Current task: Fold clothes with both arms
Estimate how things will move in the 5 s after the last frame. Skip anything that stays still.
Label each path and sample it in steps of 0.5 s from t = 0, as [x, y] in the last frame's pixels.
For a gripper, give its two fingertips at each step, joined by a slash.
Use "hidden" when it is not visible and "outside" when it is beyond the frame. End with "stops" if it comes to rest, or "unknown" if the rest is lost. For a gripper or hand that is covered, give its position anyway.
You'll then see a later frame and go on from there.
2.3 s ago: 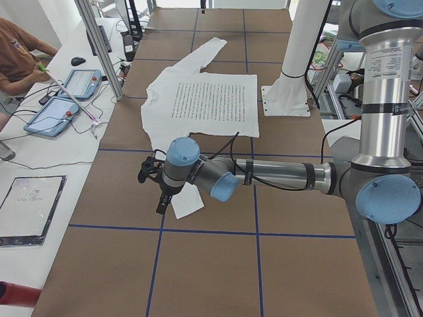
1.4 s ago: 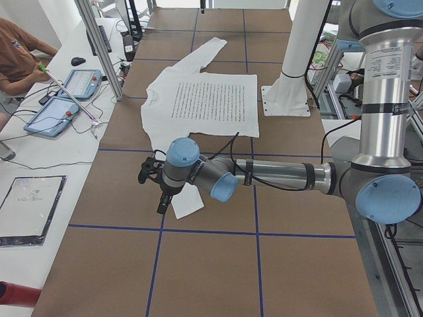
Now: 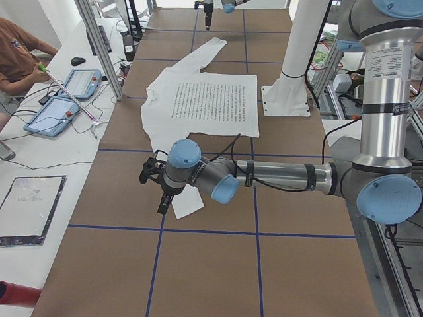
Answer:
robot's right gripper: [208, 30]/[210, 25] [213, 37]/[215, 33] [214, 38]/[217, 35] [214, 40]/[216, 36] [215, 40]/[216, 38] [215, 39]/[216, 39] [209, 38]/[209, 38] [194, 45]/[194, 45] [187, 62]/[187, 62] [186, 83]/[187, 83] [195, 96]/[196, 96]

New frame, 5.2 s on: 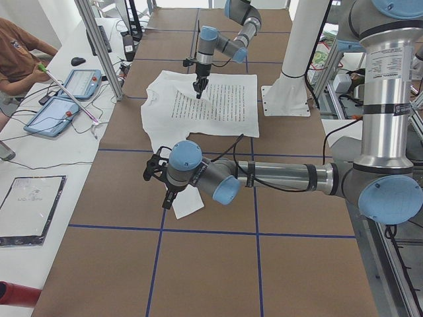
robot's left gripper: [168, 203]/[177, 182] [168, 203]/[177, 182] [168, 203]/[177, 182] [168, 203]/[177, 182] [169, 204]/[178, 183] [170, 203]/[179, 182] [170, 199]/[179, 178] [176, 201]/[183, 182] [172, 215]/[178, 196] [172, 217]/[177, 199] [174, 218]/[179, 202]
robot's right gripper: [198, 99]/[199, 99] [201, 105]/[201, 105] [198, 108]/[198, 108] [193, 111]/[193, 111] [189, 114]/[189, 114] [185, 115]/[188, 114] [178, 112]/[187, 110] [178, 86]/[188, 84] [187, 60]/[195, 58] [195, 45]/[201, 42] [197, 44]/[202, 40]

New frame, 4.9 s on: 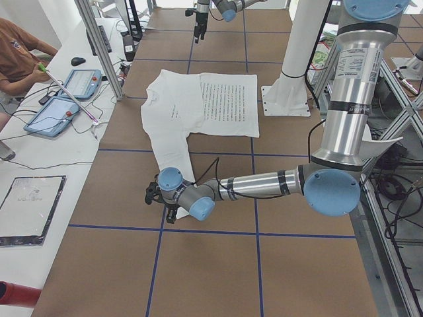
white long-sleeve printed shirt: [191, 117] [191, 117] [191, 117] [191, 117] [191, 117] [191, 117] [192, 115] [193, 112] [195, 109] [197, 105] [199, 103]
robot's left gripper: [173, 218]/[178, 202] [177, 218]/[181, 203] [178, 220]/[182, 206] [180, 220]/[182, 209] [181, 219]/[182, 213] [182, 217]/[182, 215] [180, 206]/[180, 205] [179, 160]/[179, 160] [191, 104]/[191, 104] [190, 71]/[190, 71] [188, 60]/[188, 60]
robot's right gripper: [197, 44]/[202, 40] [197, 44]/[203, 40] [197, 43]/[203, 40] [197, 43]/[203, 40] [198, 43]/[203, 40] [197, 43]/[203, 40] [198, 43]/[203, 40] [199, 41]/[204, 38] [200, 38]/[205, 35] [200, 37]/[205, 33] [202, 32]/[206, 29]

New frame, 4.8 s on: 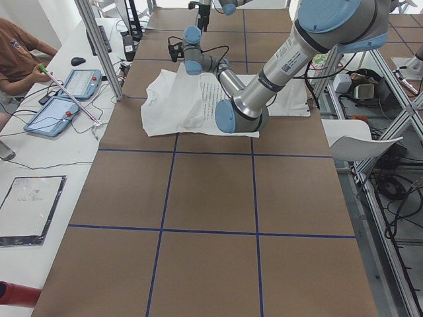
robot's left gripper: [186, 62]/[186, 62] [194, 61]/[194, 61] [199, 62]/[199, 62] [199, 62]/[199, 61] [202, 62]/[200, 52] [208, 74]/[207, 64] [202, 89]/[204, 79] [198, 98]/[199, 88] stops
robot's right gripper: [201, 35]/[205, 32] [204, 28]/[207, 25] [204, 27]/[207, 23] [204, 27]/[207, 23] [203, 29]/[208, 26] [210, 46]/[216, 44] [226, 59]/[234, 57] [244, 69]/[252, 66] [250, 76]/[257, 72] stops

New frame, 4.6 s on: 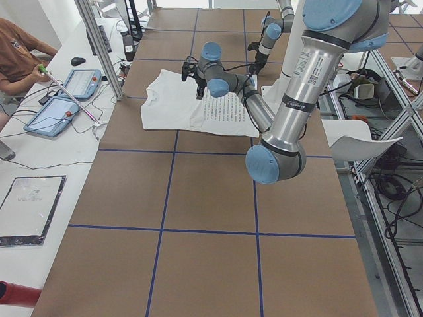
robot's left gripper: [198, 99]/[199, 89] [198, 98]/[199, 88] [198, 98]/[199, 88] [198, 97]/[200, 88] [205, 100]/[205, 90] [230, 111]/[227, 101] [248, 122]/[244, 114] [254, 131]/[251, 123] [261, 132]/[257, 125] [262, 134]/[259, 127] [261, 133]/[260, 130]

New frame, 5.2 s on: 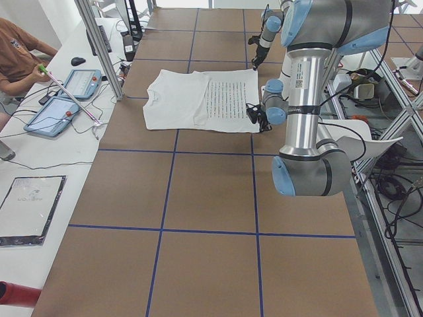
white long-sleeve printed shirt: [202, 101] [201, 99] [200, 98] [191, 99] [187, 99] [183, 99] [180, 99] stops
robot's left gripper: [261, 131]/[261, 131] [262, 123]/[262, 123] [259, 103]/[259, 102] [230, 97]/[230, 96] [202, 101]/[202, 100] [182, 105]/[182, 104] [172, 112]/[172, 112] [164, 118]/[164, 118] [160, 121]/[160, 120] [158, 122]/[158, 122] [155, 123]/[155, 123]
robot's right gripper: [255, 70]/[255, 70] [255, 68]/[255, 68] [251, 61]/[251, 61] [232, 57]/[232, 57] [207, 57]/[207, 57] [187, 59]/[187, 59] [174, 62]/[174, 62] [168, 64]/[169, 64] [167, 64]/[167, 64] stops

